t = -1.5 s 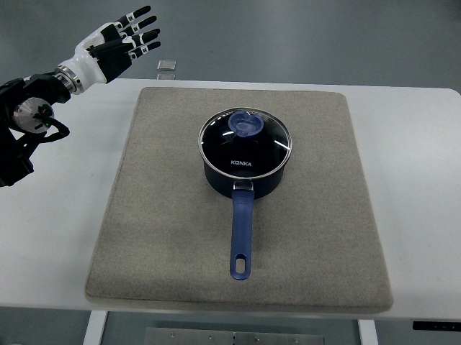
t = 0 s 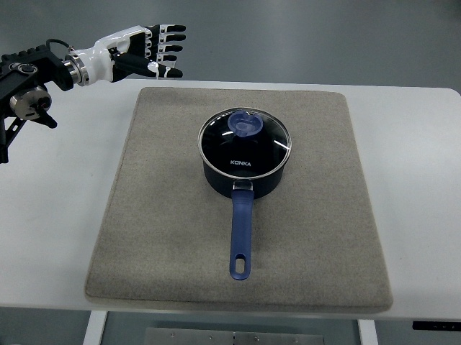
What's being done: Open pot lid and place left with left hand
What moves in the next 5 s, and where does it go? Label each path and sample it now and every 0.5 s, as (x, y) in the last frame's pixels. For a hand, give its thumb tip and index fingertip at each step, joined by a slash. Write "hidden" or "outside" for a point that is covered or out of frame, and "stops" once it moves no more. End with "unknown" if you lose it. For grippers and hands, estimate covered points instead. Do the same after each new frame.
glass pot lid with blue knob: (245, 143) (245, 143) (245, 143) (245, 143) (245, 143) (245, 143) (246, 142) (247, 142) (239, 135) (202, 111) (160, 100)
black and white robot hand: (181, 74)/(184, 28) (187, 96)/(217, 40) (201, 119)/(253, 74) (213, 131)/(271, 99) (221, 134)/(274, 110) (228, 137)/(277, 121) (232, 138)/(274, 121) (237, 139)/(271, 122) (231, 132)/(261, 117) (204, 107)/(222, 98) (169, 94)/(180, 89)

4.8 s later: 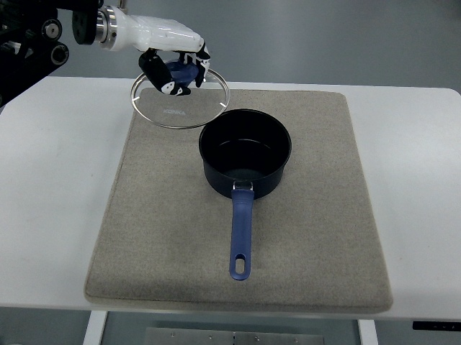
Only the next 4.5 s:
glass pot lid with blue knob: (180, 97) (129, 106) (140, 151) stops
black and white robot hand: (187, 92)/(198, 86) (142, 98)/(152, 95) (163, 129)/(172, 128) (160, 104)/(171, 102) (146, 50)/(129, 0) (120, 39)/(107, 2) (137, 59)/(130, 36) (136, 57)/(127, 34) (126, 59)/(126, 39) (124, 56)/(125, 36)

